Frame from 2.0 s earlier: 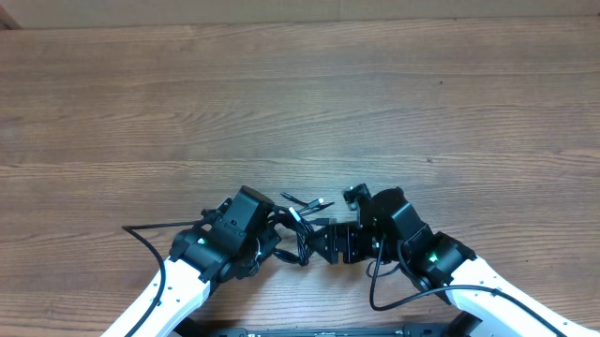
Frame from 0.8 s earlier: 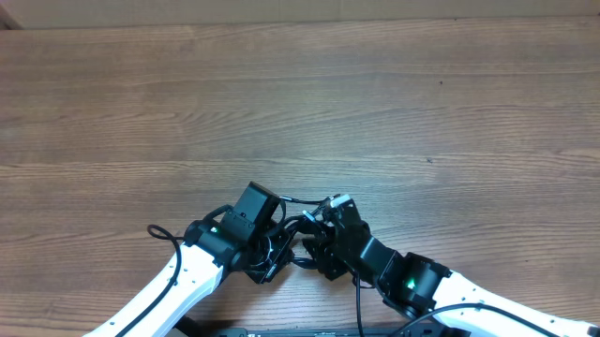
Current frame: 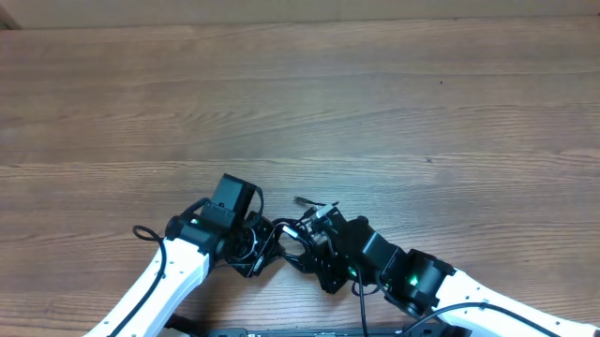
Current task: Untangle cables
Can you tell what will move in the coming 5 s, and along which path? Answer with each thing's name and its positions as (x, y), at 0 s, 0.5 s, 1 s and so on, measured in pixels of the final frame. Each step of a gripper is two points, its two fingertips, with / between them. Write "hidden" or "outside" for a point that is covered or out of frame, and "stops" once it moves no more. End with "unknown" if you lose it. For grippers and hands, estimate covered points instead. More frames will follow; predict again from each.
black coiled cable bundle: (293, 239) (286, 280) (293, 264) (299, 251) (305, 241) (311, 231) (314, 226) (321, 232) (312, 222) (294, 218) (294, 225)
robot's left gripper: (279, 249)/(280, 248) (288, 203)/(289, 202) (269, 213)/(302, 210) (273, 222)/(296, 225) (254, 224)/(284, 217) (268, 224)/(295, 221) (294, 228)/(305, 230) (301, 231)/(302, 231) (303, 223)/(304, 223) (271, 220)/(271, 220) (274, 225)/(275, 225)
robot's right gripper: (305, 261)/(305, 260) (299, 295)/(299, 295) (304, 281)/(304, 281) (315, 266)/(315, 266) (337, 242)/(337, 242) (326, 236)/(326, 236) (325, 240)/(325, 240) (328, 252)/(328, 252) (327, 257)/(327, 257) (321, 273)/(340, 255) (307, 252)/(328, 230)

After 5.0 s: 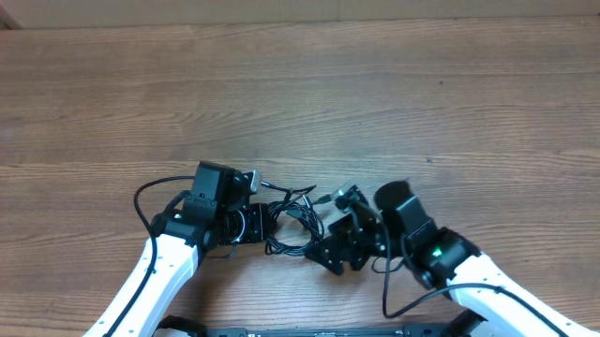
black coiled cable bundle: (294, 225) (307, 239) (307, 241) (307, 244) (304, 250) (302, 252) (306, 237) (317, 227) (324, 225) (286, 239) (286, 239)
robot's left gripper: (274, 225)/(275, 225) (290, 238)/(290, 238) (298, 237)/(299, 237) (298, 237)/(298, 237) (291, 238)/(291, 238) (287, 236)/(287, 236) (292, 223)/(292, 223) (291, 224)/(291, 224) (303, 217)/(304, 217) (252, 229)/(284, 215) (253, 242)/(267, 230)
robot's right gripper: (307, 252)/(328, 230) (319, 228)/(342, 216) (315, 240)/(331, 228) (322, 240)/(323, 239) (309, 264)/(310, 263) (296, 258)/(296, 258) (304, 233)/(306, 230) (340, 229)/(348, 230) (350, 227)/(371, 232) (351, 240)/(388, 250) (351, 240)/(389, 250)

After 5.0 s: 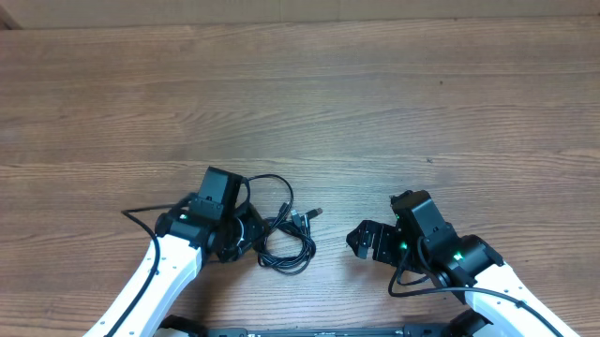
black coiled cable bundle: (286, 239) (287, 237) (289, 235) (292, 233) (295, 230) (297, 228) (298, 227) (300, 225) (317, 226) (333, 227) (331, 227)
robot's left gripper: (253, 242)/(267, 230) (254, 263)/(275, 235) (265, 251)/(265, 251) (270, 243)/(271, 243) (270, 241)/(270, 241) (272, 234)/(272, 234) (272, 234)/(272, 234) (291, 231)/(291, 231) (302, 239)/(302, 240) (309, 248)/(309, 248) (275, 236)/(293, 234)
robot's right gripper: (351, 240)/(389, 250) (351, 245)/(390, 256) (341, 243)/(377, 254) (312, 265)/(335, 262) (303, 274)/(322, 267) (318, 256)/(333, 260) (322, 246)/(336, 253) (321, 238)/(336, 246) (336, 232)/(355, 244) (396, 207)/(414, 226) (377, 210)/(410, 231)

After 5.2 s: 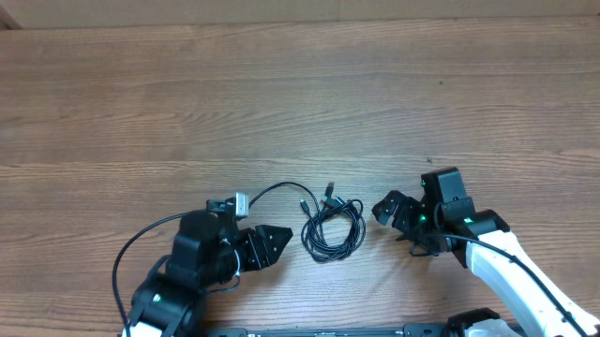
black coiled cable bundle: (331, 227) (331, 227) (332, 227) (337, 227) (319, 225) (267, 219) (271, 208) (286, 185) (286, 187) (273, 210) (262, 230)
robot's left gripper: (274, 236)/(290, 232) (295, 255)/(327, 248) (299, 237)/(324, 231) (310, 236)/(323, 233) (289, 242)/(289, 242) (253, 222)/(254, 222) (239, 234)/(239, 234) (268, 185)/(268, 184) (244, 228)/(271, 216) (236, 241)/(278, 223) (217, 208)/(260, 195)
robot's right gripper: (376, 212)/(411, 232) (372, 219)/(405, 240) (371, 216)/(404, 237) (371, 216)/(404, 236) (373, 226)/(407, 247) (329, 238)/(345, 240) (306, 257)/(330, 264) (315, 246)/(344, 255) (328, 245)/(363, 258) (328, 238)/(365, 250) (331, 235)/(368, 248)

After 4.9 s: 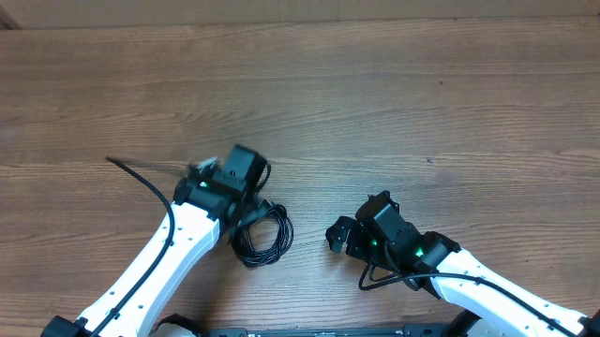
black coiled cable bundle: (262, 230) (262, 230) (264, 231) (268, 228) (273, 223) (290, 245) (285, 236) (250, 211) (279, 218) (302, 227) (300, 230)
robot's left gripper: (205, 223)/(248, 204) (246, 196)/(270, 206) (270, 210)/(271, 210) (268, 205)/(269, 205) (267, 199)/(267, 199) (289, 224)/(289, 224) (295, 215)/(296, 215) (239, 189)/(239, 189) (280, 198)/(281, 198) (300, 210)/(300, 210) (318, 206)/(318, 206)
robot's right gripper: (331, 235)/(368, 248) (332, 236)/(371, 249) (332, 236)/(371, 249) (331, 242)/(366, 252) (313, 247)/(337, 233) (318, 241)/(329, 230) (315, 238)/(315, 238) (318, 268)/(319, 267) (310, 236)/(322, 221) (322, 212)/(333, 201) (319, 225)/(319, 225)

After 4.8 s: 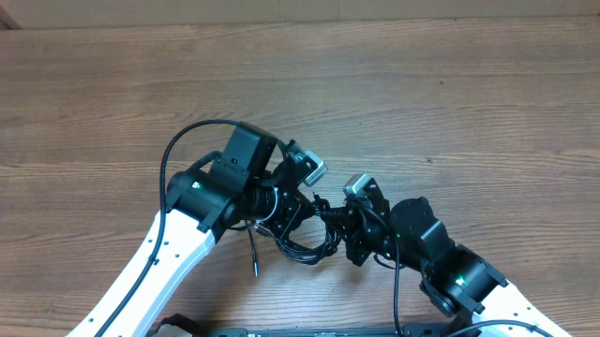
black coiled cable bundle: (305, 230) (293, 228) (284, 230) (268, 197) (293, 205) (313, 212) (312, 198) (361, 173) (335, 203) (314, 228) (316, 234)
robot's left gripper: (313, 212)/(313, 212) (312, 192)/(313, 192) (293, 192)/(293, 192) (276, 181)/(277, 181) (309, 200)/(309, 200) (328, 211)/(329, 211) (327, 213)/(328, 213) (307, 209)/(307, 210) (287, 174)/(301, 177) (281, 174)/(323, 188) (292, 206)/(328, 229)
robot's right gripper: (325, 214)/(325, 214) (314, 253)/(314, 253) (319, 266)/(319, 266) (341, 247)/(352, 243) (326, 228)/(348, 211) (334, 206)/(364, 186) (345, 178)/(346, 178) (398, 177)/(398, 177) (348, 218)/(348, 218) (342, 237)/(342, 237) (347, 231)/(347, 231)

